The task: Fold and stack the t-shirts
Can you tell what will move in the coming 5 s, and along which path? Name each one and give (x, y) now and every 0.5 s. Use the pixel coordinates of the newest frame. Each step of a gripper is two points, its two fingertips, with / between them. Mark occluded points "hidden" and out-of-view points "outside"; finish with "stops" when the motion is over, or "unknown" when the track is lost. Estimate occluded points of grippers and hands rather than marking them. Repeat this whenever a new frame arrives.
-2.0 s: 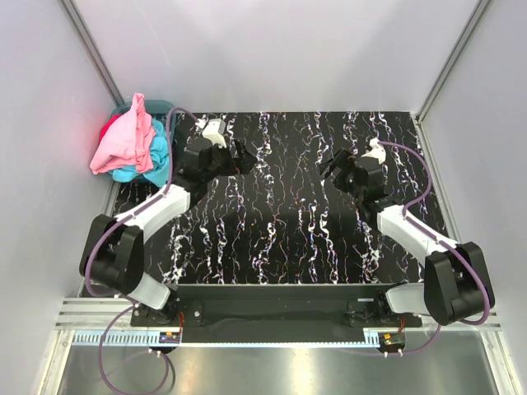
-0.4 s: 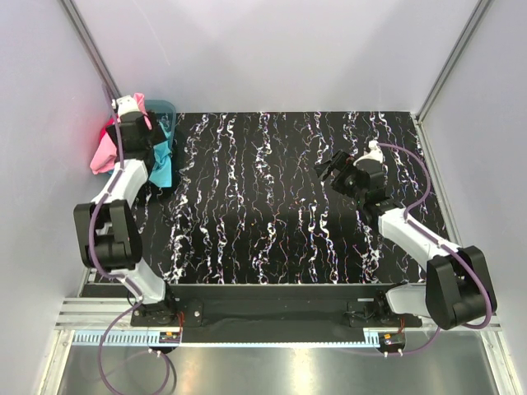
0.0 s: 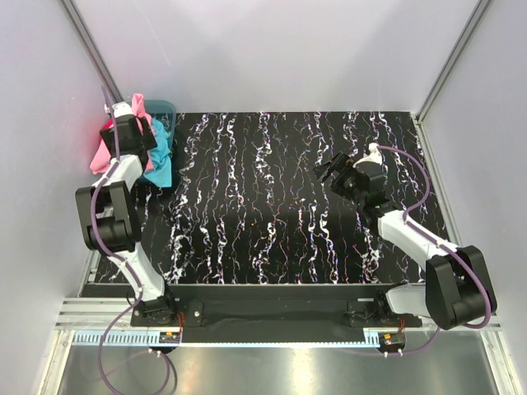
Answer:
pink t-shirt: (126, 141) (134, 134) (173, 97) (264, 168) (282, 215) (282, 215) (281, 215) (277, 215) (270, 214) stops
robot's left gripper: (119, 149)/(144, 140) (131, 145)/(132, 145) (159, 111)/(161, 110) (254, 173)/(256, 173) (275, 213)/(300, 217) (255, 213)/(282, 216) (233, 237)/(257, 238) (235, 236)/(258, 237) (236, 240)/(259, 241) stops
robot's right gripper: (314, 169)/(333, 180) (314, 169)/(332, 179) (314, 171)/(333, 181) (340, 169)/(362, 183) (350, 172)/(370, 188) (334, 172)/(354, 186) (301, 206)/(322, 214) (284, 221)/(304, 226) (278, 207)/(298, 211) (282, 207)/(303, 210) (288, 215)/(310, 219)

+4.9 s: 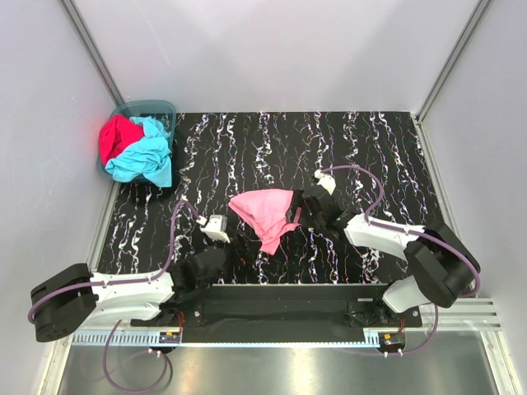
pink t-shirt: (268, 214) (268, 214) (268, 214) (268, 214) (268, 214) (268, 214) (276, 194) (285, 172) (293, 151) (293, 172) (284, 187)
robot's left gripper: (238, 240)/(260, 241) (238, 240)/(260, 241) (237, 239)/(259, 241) (236, 241)/(258, 242) (236, 238)/(258, 240) (235, 240)/(257, 242) (235, 240)/(257, 242) (235, 240)/(257, 242) (247, 231)/(270, 234) (272, 214)/(296, 219) (258, 221)/(282, 226)
robot's right gripper: (288, 214)/(309, 217) (289, 213)/(310, 216) (284, 207)/(304, 210) (286, 208)/(302, 210) (289, 210)/(299, 212) (290, 211)/(290, 211) (288, 165)/(288, 165) (296, 141)/(296, 141) (299, 107)/(299, 107) (292, 111)/(292, 111) (293, 149)/(293, 149)

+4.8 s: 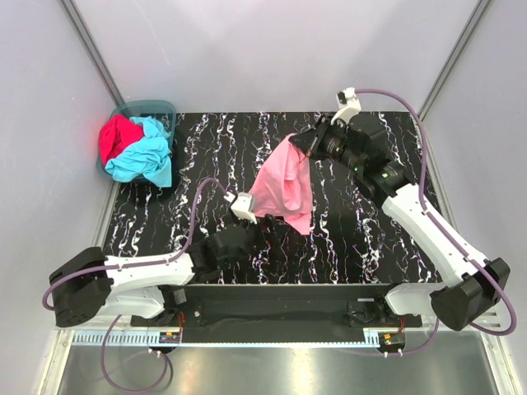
pink t-shirt: (285, 186) (281, 189) (271, 187) (265, 184) (264, 184) (264, 184) (263, 183) (256, 184) (247, 186) stops
robot's left gripper: (264, 219)/(288, 225) (253, 226)/(276, 231) (251, 227)/(274, 231) (250, 232)/(273, 236) (250, 230)/(272, 234) (245, 230)/(267, 234) (242, 232)/(264, 236) stops
robot's right gripper: (292, 138)/(292, 138) (271, 156)/(271, 156) (230, 135)/(244, 137) (273, 152)/(294, 155) (285, 187)/(304, 190) (276, 188)/(292, 192) (269, 175)/(269, 175) (214, 168)/(214, 168) (226, 182)/(243, 180) (262, 185)/(282, 185) (263, 190)/(281, 190)

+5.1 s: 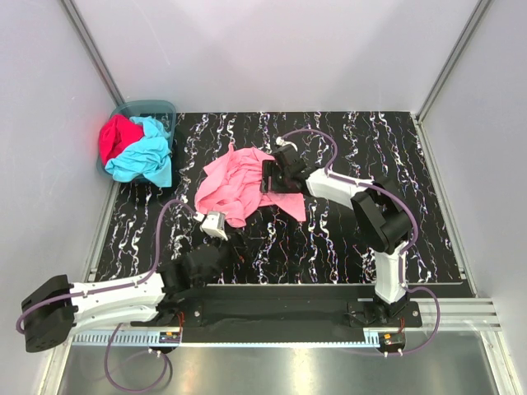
pink t-shirt: (245, 187) (245, 187) (245, 187) (245, 187) (251, 187) (264, 194) stops
robot's left gripper: (239, 236)/(261, 239) (239, 236)/(261, 239) (238, 237)/(260, 240) (237, 238)/(259, 241) (237, 230)/(261, 234) (216, 184)/(243, 179) (234, 173)/(259, 169) (239, 166)/(262, 166) (244, 161)/(266, 162) (252, 152)/(272, 153) (260, 157)/(265, 157)
robot's right gripper: (262, 189)/(280, 189) (255, 175)/(274, 175) (258, 185)/(276, 185) (269, 185)/(270, 185) (288, 167)/(289, 167) (303, 181)/(304, 181) stops

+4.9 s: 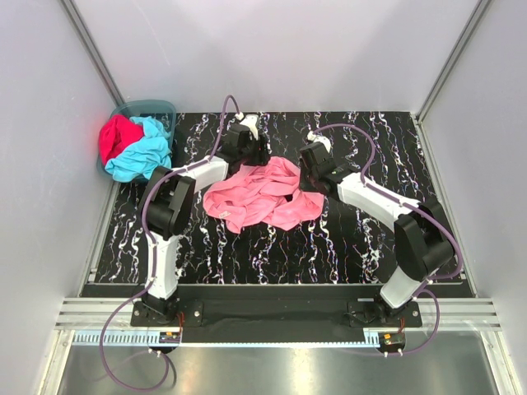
pink t-shirt: (263, 194) (263, 194) (263, 193) (263, 193) (262, 191) (266, 178) (261, 168) (251, 170) (243, 169) (254, 193) (267, 214)
robot's left gripper: (256, 156)/(268, 157) (261, 158)/(261, 158) (255, 154)/(255, 154) (253, 158)/(253, 158) (246, 152)/(246, 152) (219, 117)/(219, 117) (167, 92)/(167, 92) (135, 80)/(135, 80) (103, 78)/(103, 78) (121, 127)/(121, 127) (129, 141)/(129, 141)
robot's right gripper: (303, 185)/(304, 185) (304, 186)/(305, 186) (297, 185)/(310, 186) (300, 186)/(311, 187) (308, 186)/(308, 186) (331, 155)/(331, 155) (362, 142)/(362, 142) (398, 137)/(398, 137) (420, 132)/(420, 132) (412, 150)/(412, 150) (425, 170)/(425, 170)

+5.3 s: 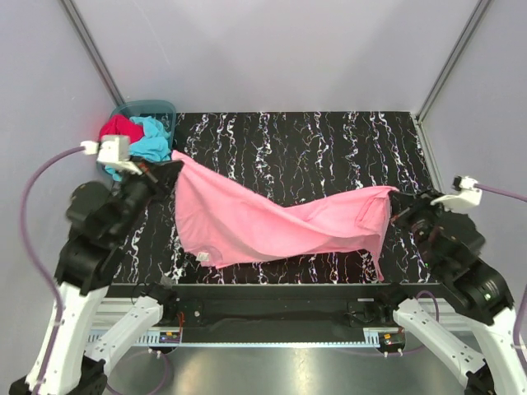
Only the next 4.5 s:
pink t-shirt: (273, 221) (273, 218) (276, 211) (278, 205) (278, 206) (278, 206) (278, 206) (278, 206) (278, 203) (277, 201)
robot's left gripper: (181, 159)/(181, 159) (210, 151)/(210, 151) (220, 134)/(220, 134) (219, 132)/(219, 132) (221, 140)/(221, 140) (221, 138)/(221, 138) (221, 137)/(221, 137) (221, 136)/(221, 136) (220, 134)/(220, 134) (216, 134)/(216, 134)
robot's right gripper: (391, 191)/(391, 191) (354, 192)/(354, 192) (358, 170)/(358, 170) (349, 153)/(360, 163) (338, 181)/(349, 189) (337, 189)/(348, 196) (337, 194)/(349, 201) (344, 198)/(344, 198) (349, 183)/(349, 183) (362, 164)/(362, 164)

